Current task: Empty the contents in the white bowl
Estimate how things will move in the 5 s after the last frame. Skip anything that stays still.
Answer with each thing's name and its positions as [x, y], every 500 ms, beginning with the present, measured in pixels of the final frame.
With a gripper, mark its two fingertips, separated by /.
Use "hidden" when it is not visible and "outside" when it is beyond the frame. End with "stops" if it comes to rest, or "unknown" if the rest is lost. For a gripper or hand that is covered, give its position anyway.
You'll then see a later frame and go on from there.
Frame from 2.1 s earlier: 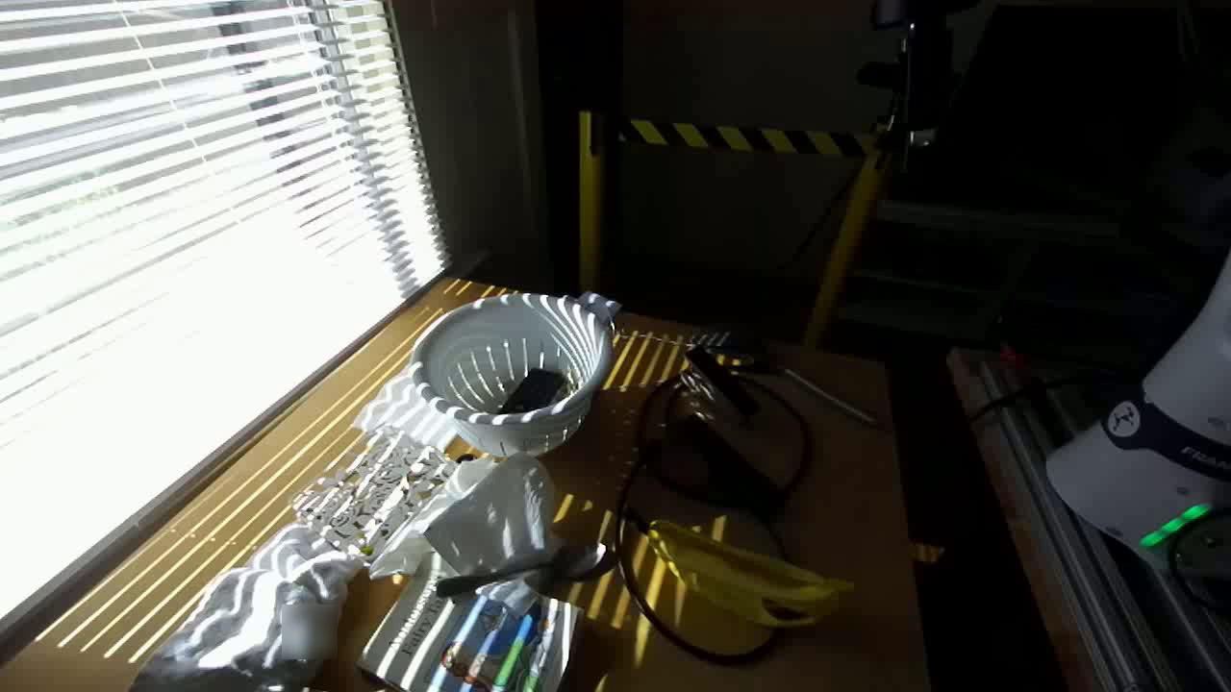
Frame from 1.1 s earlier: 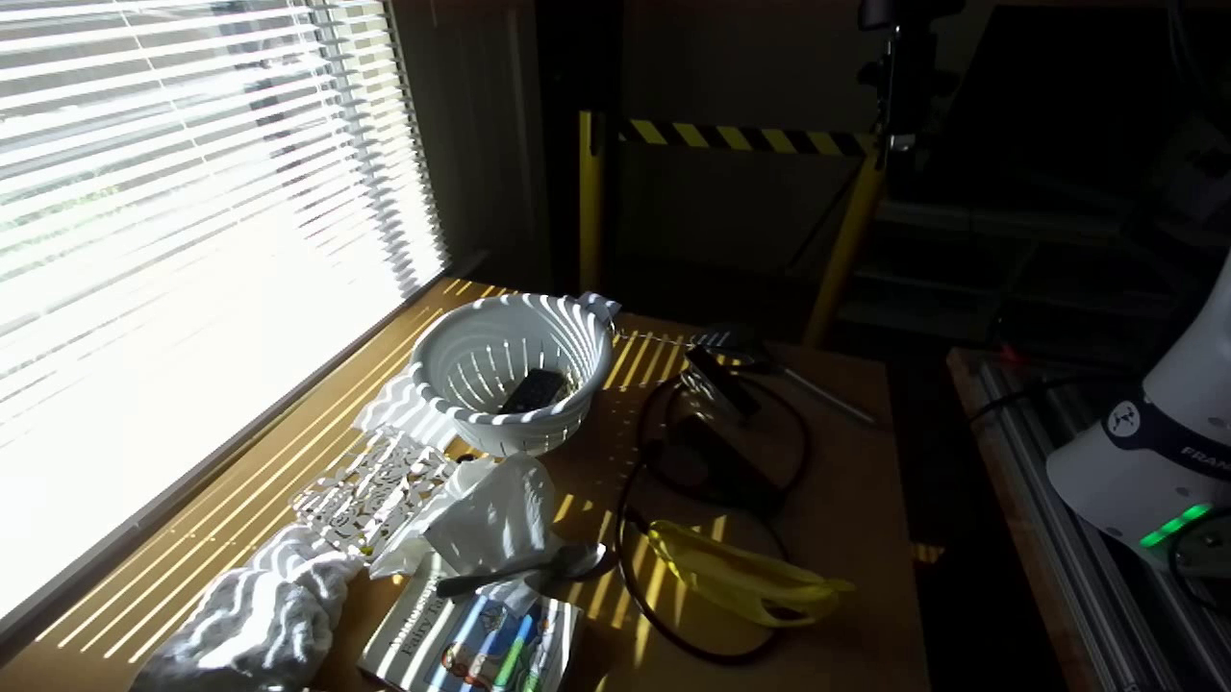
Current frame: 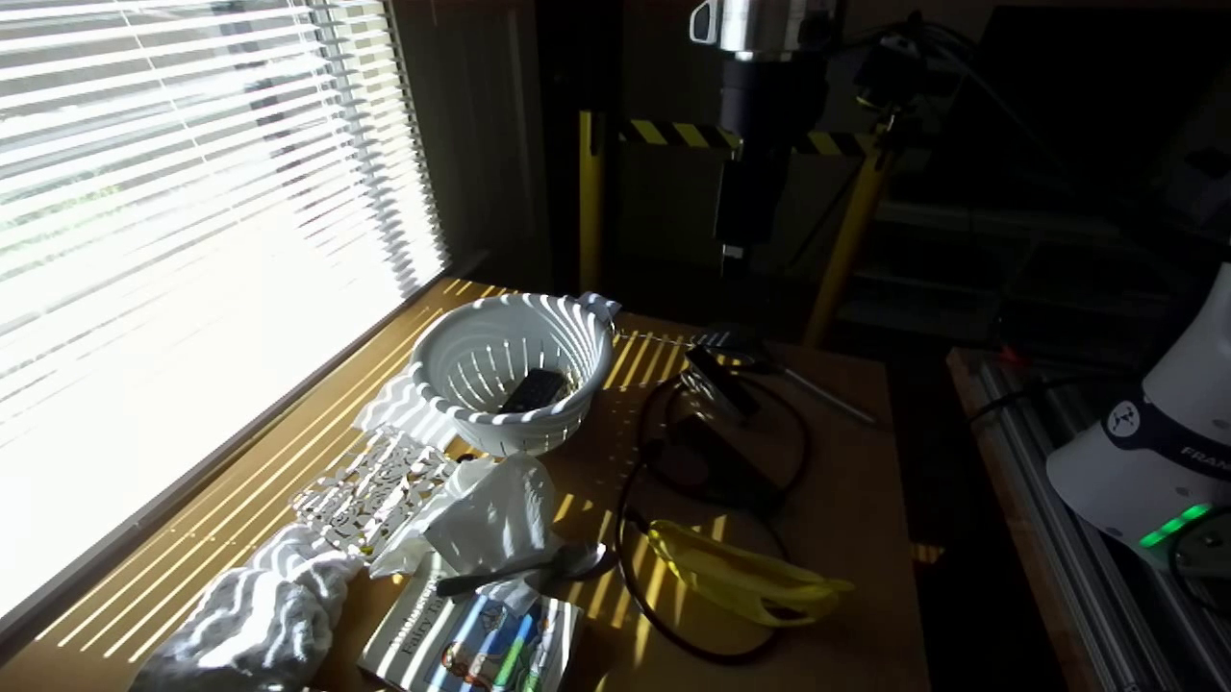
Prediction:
gripper: [755, 241]/[730, 277] [729, 255]/[683, 277] [662, 281]/[607, 293] [622, 275]/[573, 287] [617, 275]/[568, 287] [615, 274]/[567, 286] [617, 294]/[573, 307] [599, 306]/[554, 315] [587, 322]/[552, 330] [572, 326]/[562, 329] [561, 321]/[556, 322]

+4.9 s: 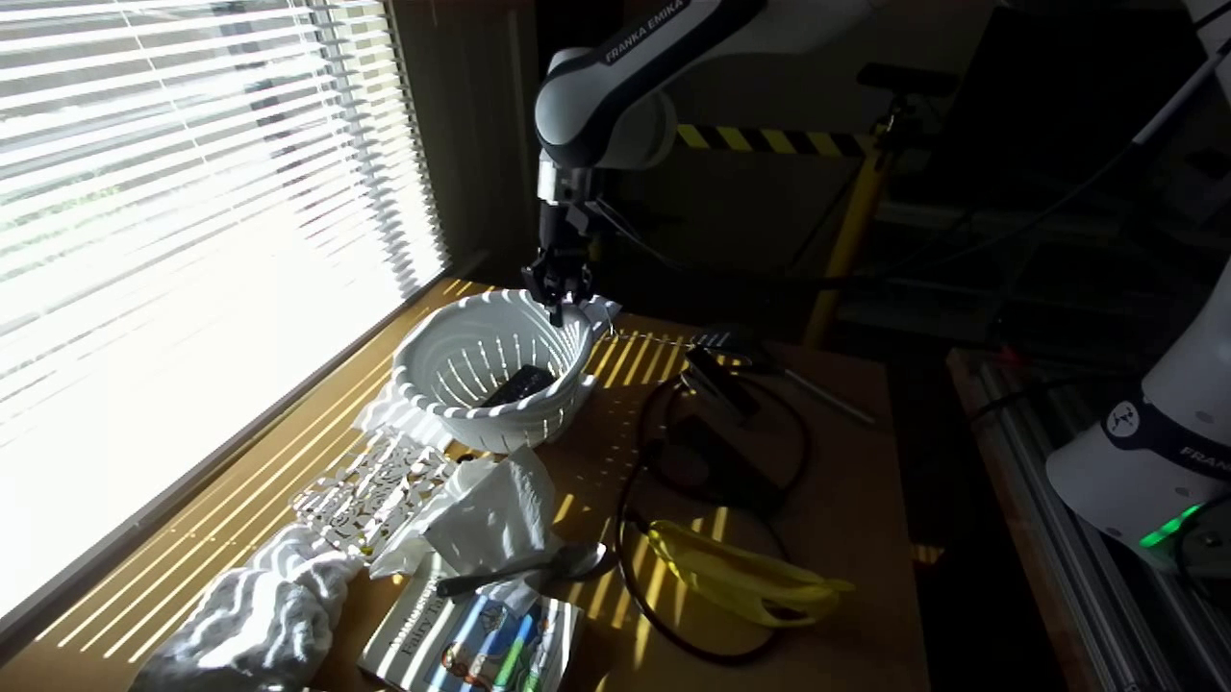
black remote control: [512, 396] [512, 369] [500, 387] stops
small red toy: hidden [473, 398] [464, 419] stops
pile of small beige pieces: [527, 398] [525, 369] [518, 387] stops
gripper: [564, 325]/[559, 326] [527, 265]/[523, 265] [506, 222]/[503, 222] [520, 243]/[507, 244] [495, 247]/[475, 273] [484, 225]/[472, 274] [512, 196]/[500, 246] [506, 210]/[495, 268] [479, 181]/[465, 243] [508, 190]/[490, 251] [556, 248]/[535, 308]

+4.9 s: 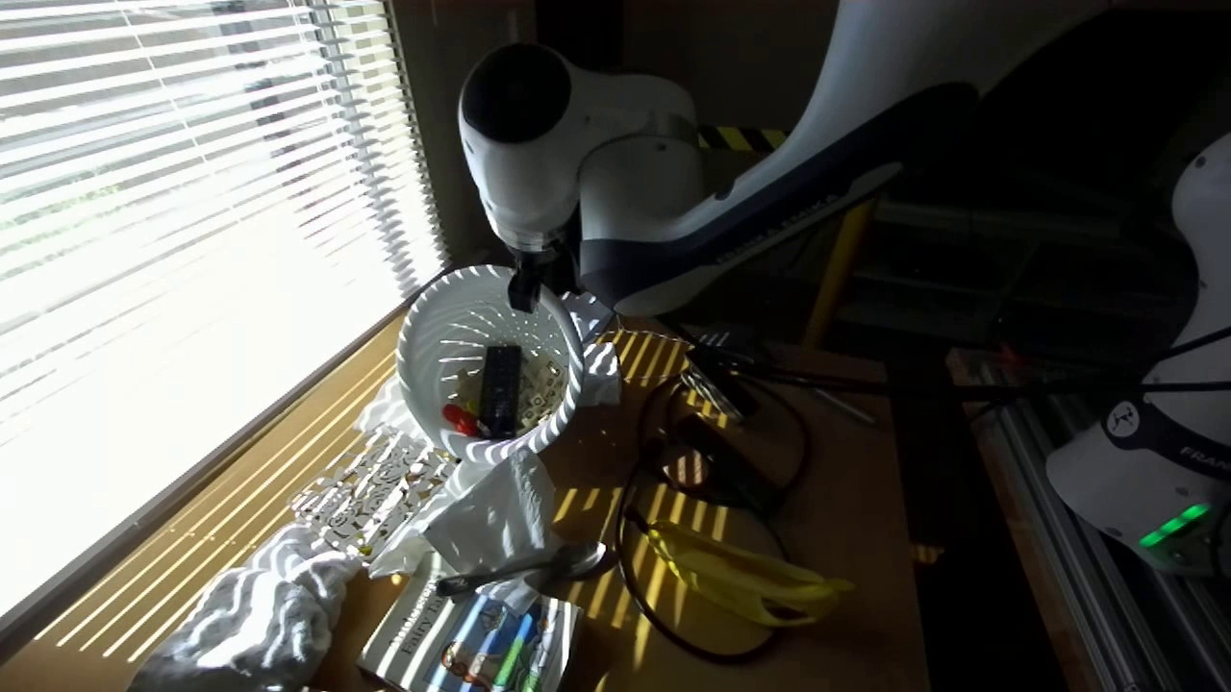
white plastic colander bowl: [490, 365] [490, 365] [489, 365] [488, 365] [485, 364] [482, 364] [465, 350] [440, 306] [433, 239] [492, 236] [523, 252]
black remote control: [500, 392] [500, 392] [500, 392] [500, 392] [498, 391] [497, 390] [478, 383] [448, 348] [438, 289] [495, 283] [525, 294]
small red toy: [464, 421] [464, 421] [464, 421] [463, 421] [461, 420] [459, 419] [438, 408] [406, 371] [401, 314] [474, 318] [513, 334]
pile of small beige pieces: [519, 392] [519, 392] [519, 392] [519, 392] [515, 391] [511, 390] [489, 381] [457, 346] [449, 288] [500, 281] [528, 290]
gripper: [550, 233]/[530, 293] [563, 282]/[536, 340] [553, 304]/[514, 352] [534, 256]/[494, 301] [539, 261]/[510, 303] [526, 283]/[516, 299] [521, 287]/[517, 294] [484, 232]/[478, 237] [472, 160]/[468, 166] [503, 139]/[502, 148] [516, 161]/[515, 169]

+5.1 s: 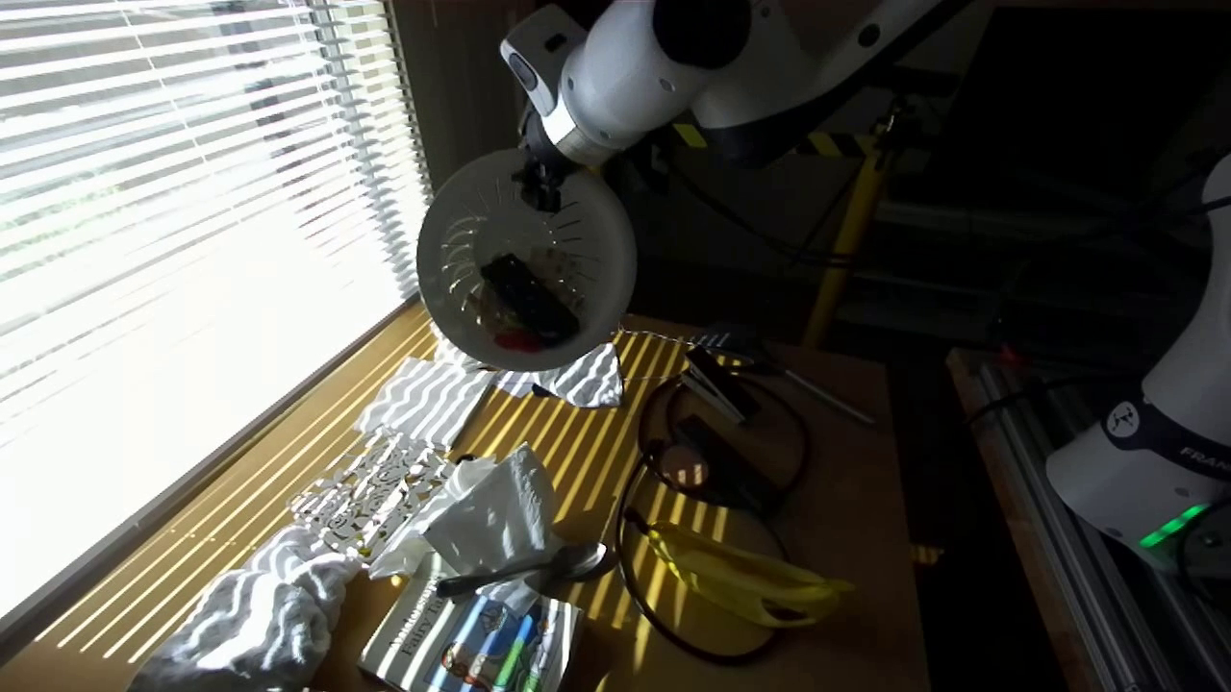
white plastic colander bowl: [527, 259] [549, 306] [597, 394] [580, 384] [556, 362] [540, 351] [525, 340] [544, 308] [565, 264] [584, 264] [592, 309]
black remote control: [529, 300] [552, 343] [626, 477] [647, 530] [656, 559] stops
small red toy: [519, 340] [546, 382] [589, 511] [580, 542] [567, 554] stops
pile of small beige pieces: [533, 294] [553, 321] [586, 404] [576, 406] [565, 405] [573, 430] [580, 456] stops
yellow plush banana: [746, 577] [746, 577] [748, 582] [754, 595] [760, 605] stops
gripper: [516, 171]/[516, 179] [521, 212]/[522, 221] [564, 317]/[566, 326] [546, 295]/[548, 305] [547, 286]/[549, 295] [541, 272]/[542, 281] [529, 265]/[529, 274] [536, 236]/[536, 245] [560, 183]/[560, 191] [589, 216]/[589, 221] [611, 274]/[610, 280]

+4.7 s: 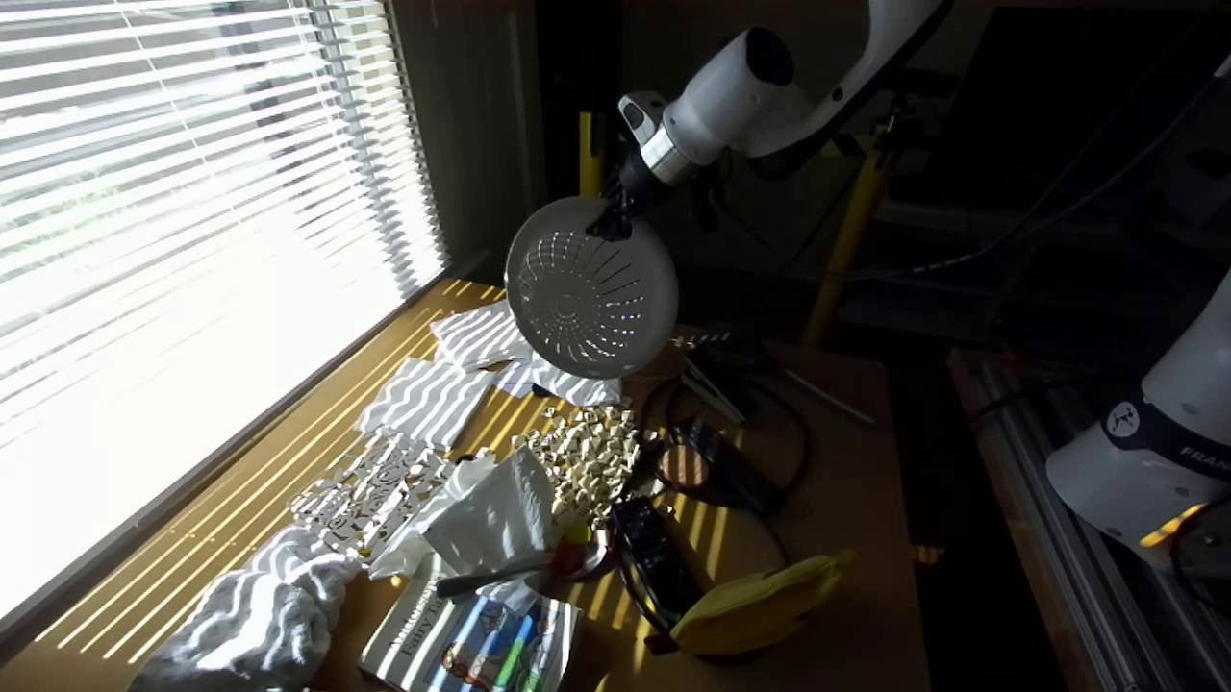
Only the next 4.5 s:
white plastic colander bowl: [592, 286] [592, 330] [539, 301] [525, 291] [518, 292] [506, 329] [482, 330] [458, 338] [450, 352] [453, 353]
gripper: [591, 232]/[591, 237] [611, 286]/[609, 291] [589, 282]/[585, 285] [562, 208]/[557, 209] [586, 263]/[580, 264] [584, 304]/[578, 305] [558, 308]/[551, 308] [538, 335]/[531, 335] [537, 334]/[514, 334] [546, 235]/[495, 230]

